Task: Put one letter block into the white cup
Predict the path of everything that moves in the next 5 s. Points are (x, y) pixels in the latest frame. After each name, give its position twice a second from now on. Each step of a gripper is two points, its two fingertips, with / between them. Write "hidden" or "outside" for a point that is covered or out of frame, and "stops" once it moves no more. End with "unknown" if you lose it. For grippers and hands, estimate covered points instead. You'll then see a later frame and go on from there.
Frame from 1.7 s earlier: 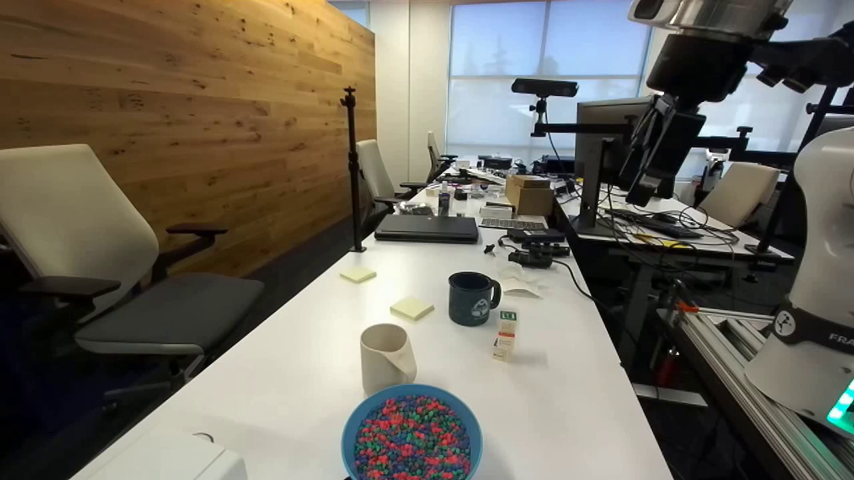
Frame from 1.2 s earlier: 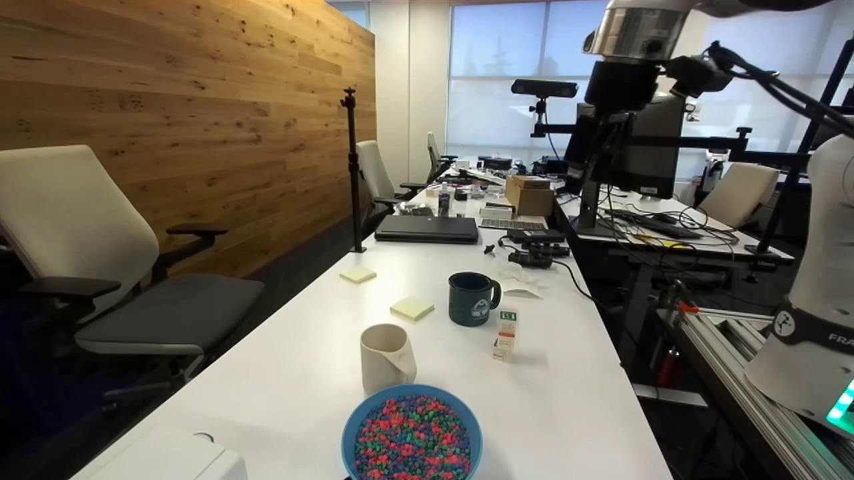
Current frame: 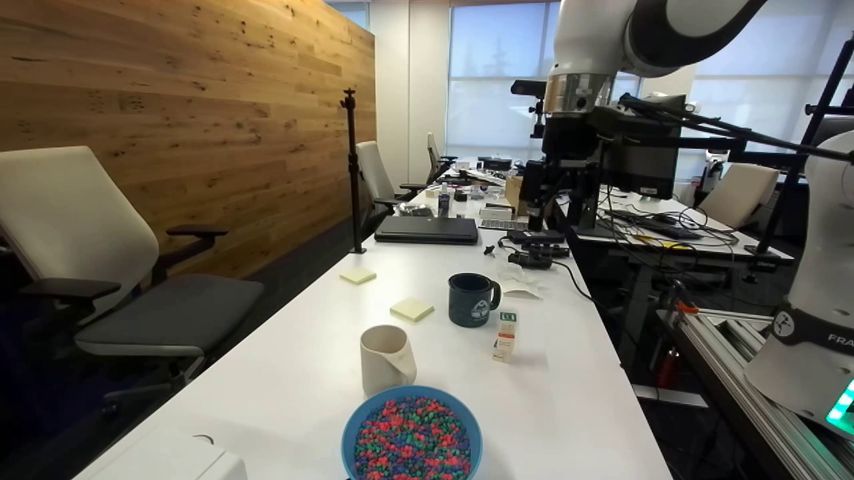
gripper: (570, 225)/(535, 230) (572, 240)/(556, 258) (553, 252)/(539, 271) (545, 269)/(529, 287) (546, 272)/(531, 290) (533, 274)/(524, 294) (508, 291)/(505, 314) (491, 301)/(491, 327) (490, 302)/(491, 329) (502, 305)/(504, 332) (504, 311)/(507, 338)

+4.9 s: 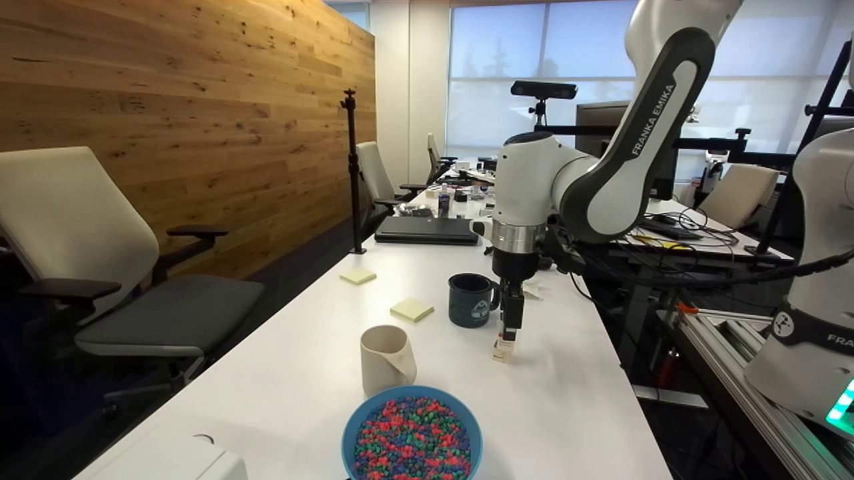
wooden block with green letter: (507, 320) (507, 320) (507, 320) (510, 319) (509, 317) (502, 304) (483, 277) (453, 258) (414, 265) (395, 294) (390, 308)
gripper: (504, 310)/(507, 338) (504, 310)/(508, 338) (506, 309)/(508, 335) (506, 320)/(507, 332) (505, 320)/(507, 331) (498, 309)/(499, 320) (487, 278)/(489, 288) (459, 257)/(460, 267) (413, 259)/(412, 270) (393, 290)/(393, 302) (389, 304)/(389, 317)

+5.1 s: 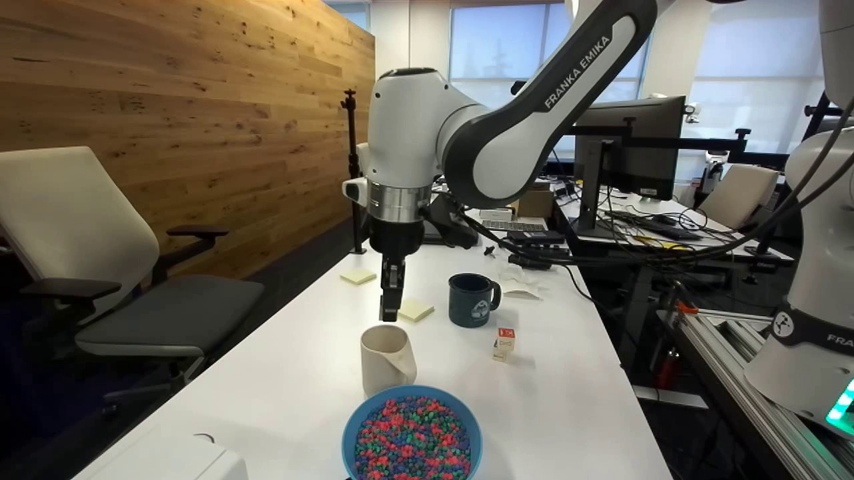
wooden block with green letter: (390, 309) (384, 315) (379, 320) (374, 324) (371, 324) (374, 328) (377, 331) (378, 332) hidden hidden hidden
gripper: (389, 305)/(389, 318) (384, 313)/(384, 326) (378, 318)/(377, 331) (373, 318)/(372, 332) (371, 318)/(370, 332) (373, 321)/(373, 335) (377, 324)/(377, 337) (377, 324)/(377, 338) (377, 316)/(377, 342) (377, 307)/(377, 343) (413, 294)/(419, 328)

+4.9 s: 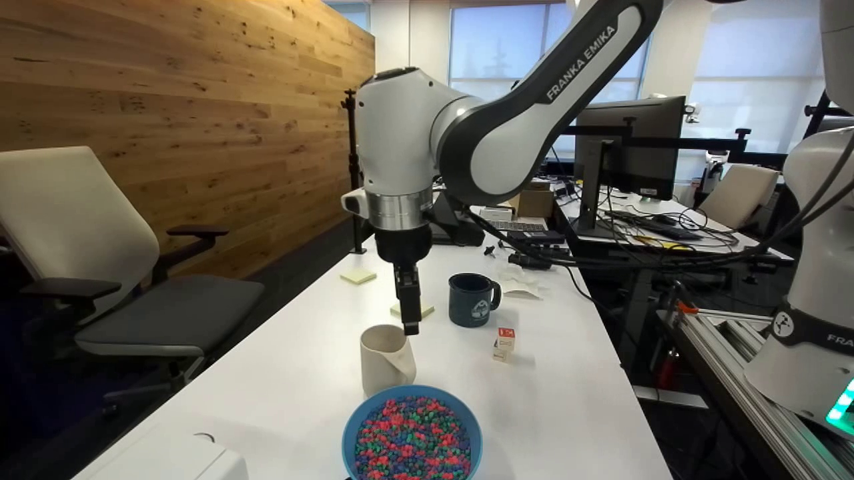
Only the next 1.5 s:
gripper: (405, 296)/(410, 331) (466, 280)/(475, 312) (496, 270)/(506, 300) (503, 268)/(512, 297)

